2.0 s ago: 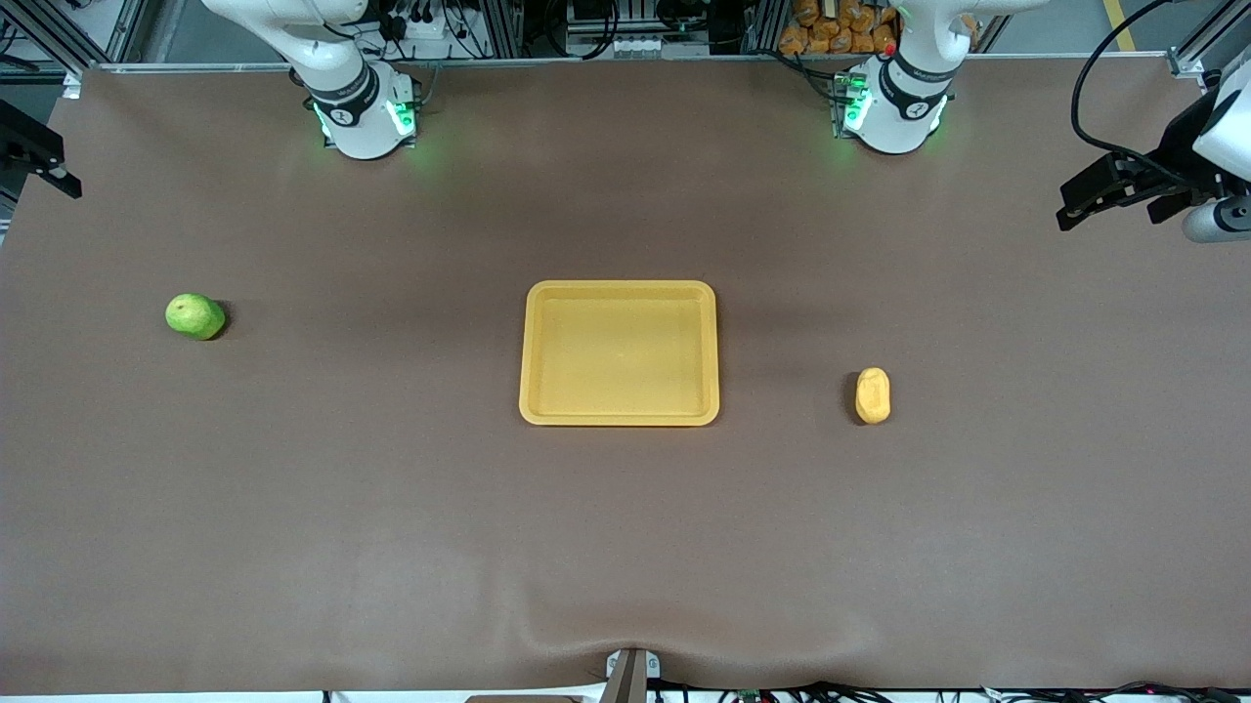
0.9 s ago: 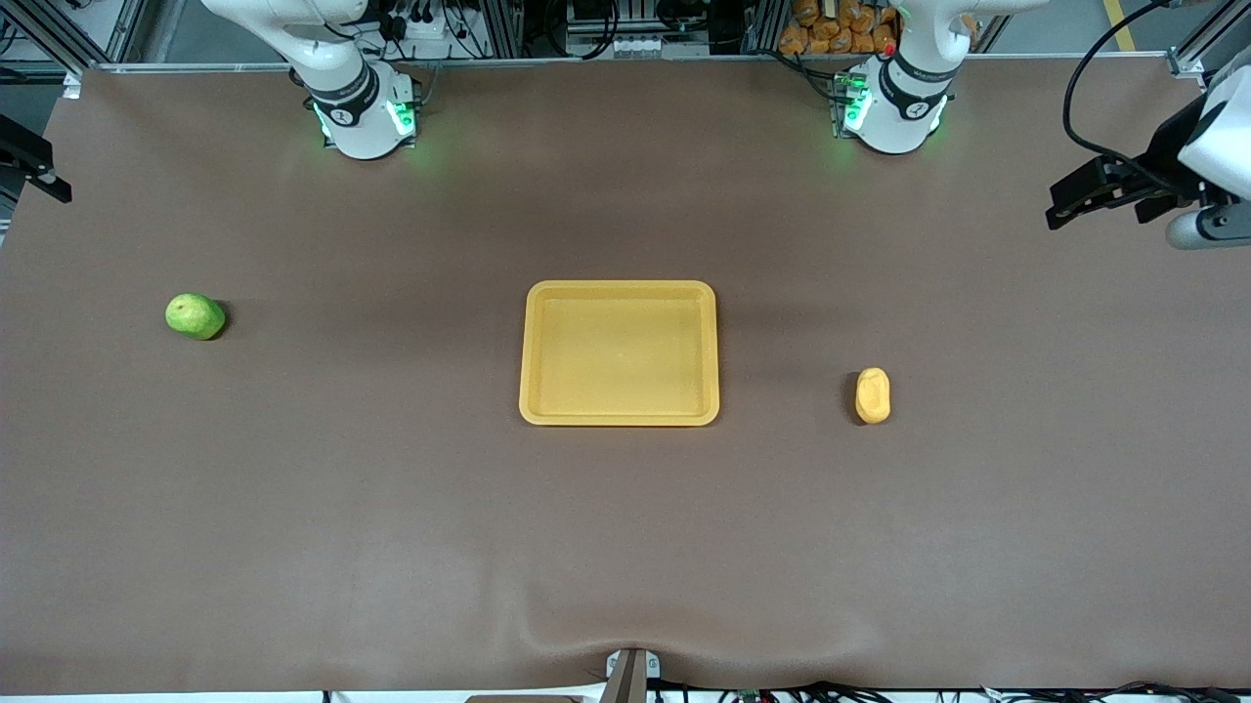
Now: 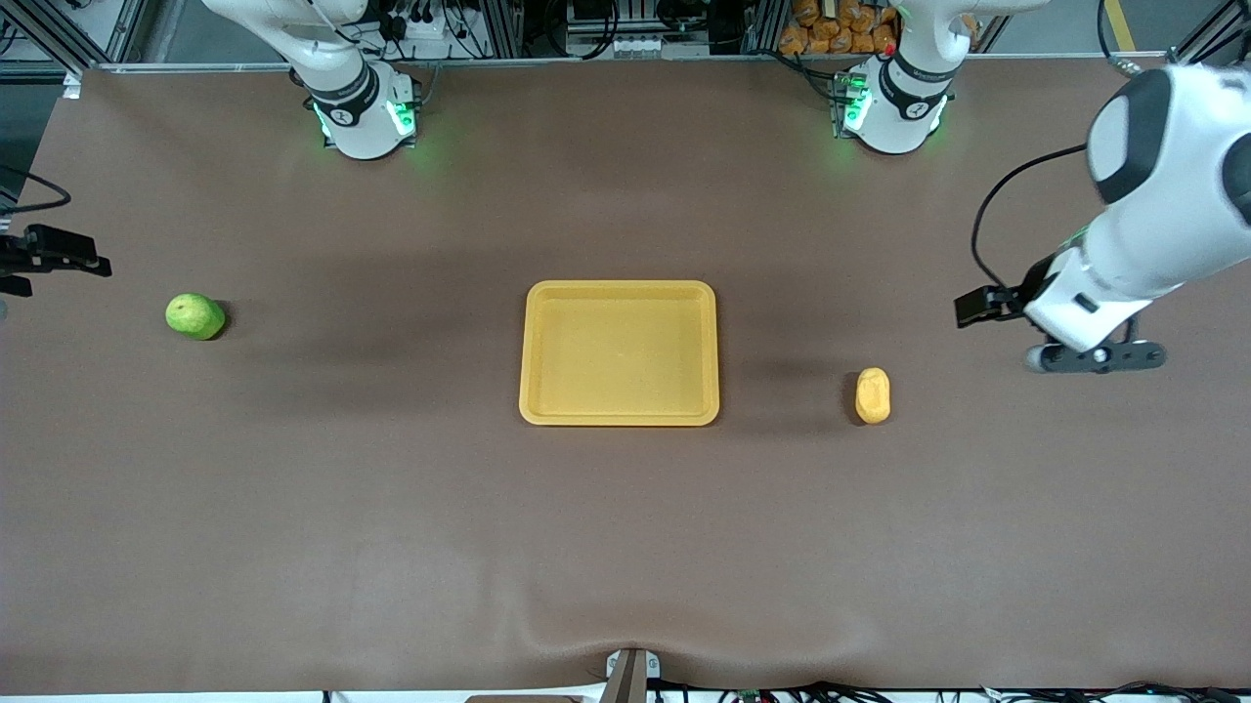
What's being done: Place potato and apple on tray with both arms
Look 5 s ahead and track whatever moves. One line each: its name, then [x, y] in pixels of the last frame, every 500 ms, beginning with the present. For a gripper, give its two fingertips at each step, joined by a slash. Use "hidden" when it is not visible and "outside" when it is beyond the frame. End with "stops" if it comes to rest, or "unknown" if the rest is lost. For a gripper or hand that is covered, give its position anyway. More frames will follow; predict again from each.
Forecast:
yellow potato: [872, 394] [872, 394] [872, 394] [872, 394] [872, 394] [872, 394] [872, 394] [868, 394] [864, 394] [861, 391] [844, 384]
robot's left gripper: [967, 326]/[1036, 322] [910, 352]/[971, 351] [873, 374]/[928, 374] [851, 389]/[902, 389] [851, 389]/[898, 389] [855, 389]/[895, 390] [856, 389]/[890, 390] [859, 390]/[886, 390] [856, 391]/[884, 391] [847, 384]/[874, 386] [842, 379]/[871, 381]
robot's right gripper: [35, 288]/[108, 269] [31, 292]/[96, 282] [64, 288]/[121, 283] [93, 297]/[147, 295] [114, 308]/[166, 308] [138, 315]/[187, 316] [152, 312]/[198, 317] [165, 312]/[210, 317] [172, 312]/[214, 317] [175, 310]/[213, 314] [153, 313]/[193, 315]

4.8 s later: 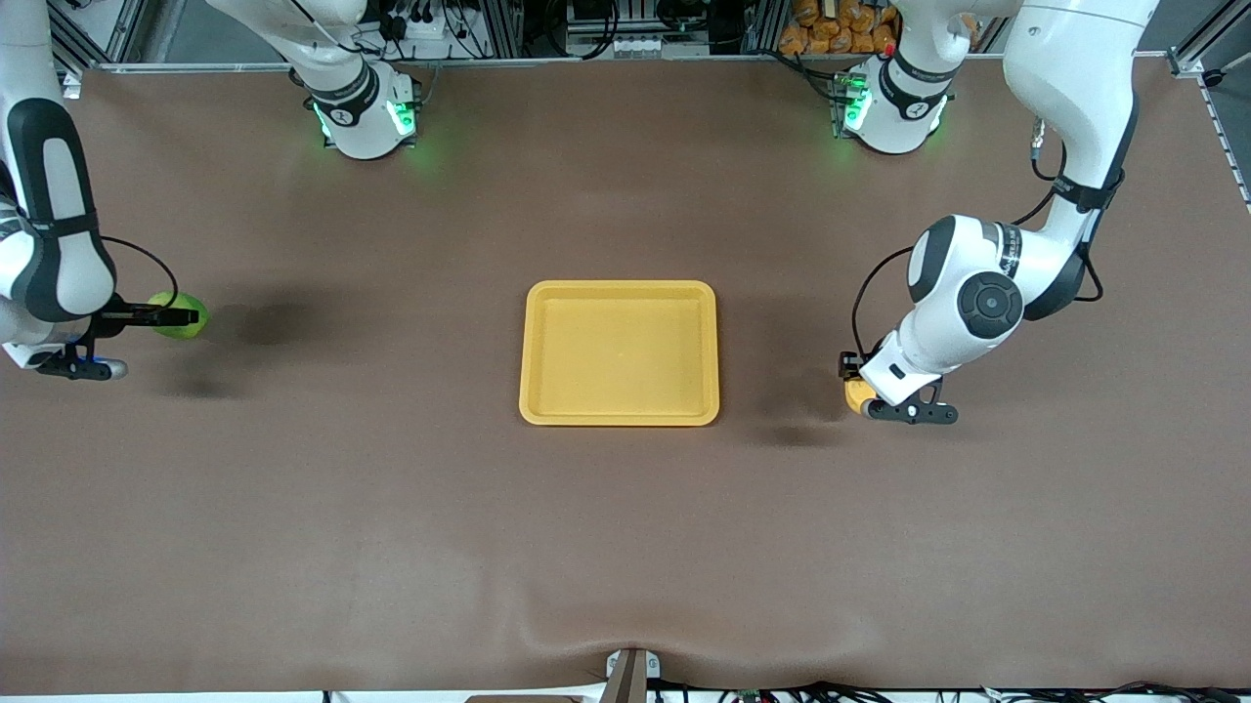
green apple: [176, 314] [182, 314] [213, 314] [245, 313] [278, 312] [326, 311] [371, 316] [434, 320] [486, 326] [513, 332] [538, 338]
yellow potato: [860, 387] [828, 381] [773, 372] [721, 359] [680, 350] stops
robot's left gripper: [851, 380]/[879, 382] [819, 374]/[848, 378] [766, 363]/[796, 366] [702, 353]/[731, 354] [666, 343]/[694, 345] [672, 347]/[699, 349] [663, 348]/[710, 351] [698, 357]/[755, 356] [785, 353]/[852, 347] [862, 338]/[932, 323] [940, 320]/[1012, 298]
robot's right gripper: [157, 312]/[196, 316] [160, 310]/[201, 315] [192, 310]/[234, 318] [222, 303]/[268, 316] [253, 301]/[298, 317] [303, 299]/[347, 319] [348, 303]/[390, 327] [417, 305]/[454, 333] [471, 310]/[504, 341] [525, 311]/[555, 343] [539, 321]/[567, 353]

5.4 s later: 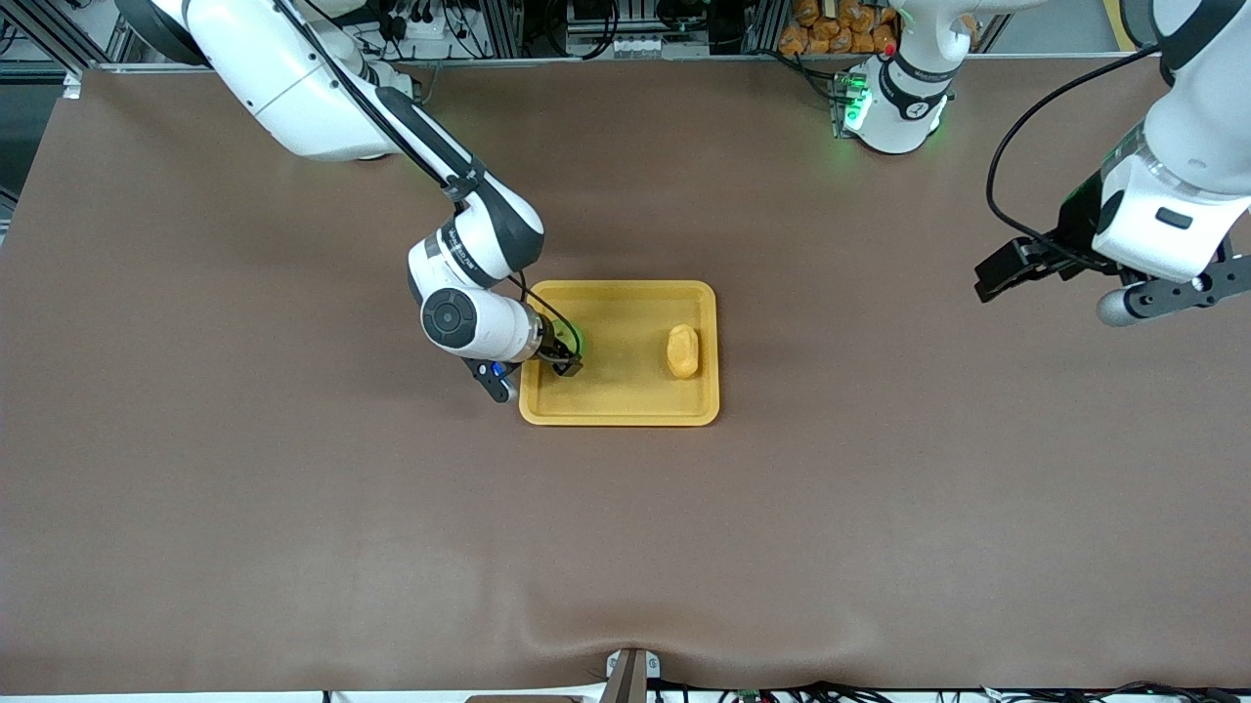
robot's left gripper: [990, 299]/[1066, 277] [996, 272]/[1076, 252] [1031, 260]/[1115, 246] [1041, 238]/[1127, 228] [1055, 226]/[1142, 217] [1052, 226]/[1138, 218] [1047, 228]/[1132, 220] [1046, 229]/[1131, 222] [1033, 238]/[1117, 232] stops
robot's right gripper: [549, 326]/[576, 357] [547, 327]/[578, 364] [530, 326]/[562, 365] [492, 325]/[526, 367] [438, 308]/[479, 351] [350, 312]/[400, 354] [245, 312]/[304, 347] [156, 302]/[227, 318] [60, 246]/[141, 254] [16, 222]/[102, 220] [12, 199]/[98, 195]

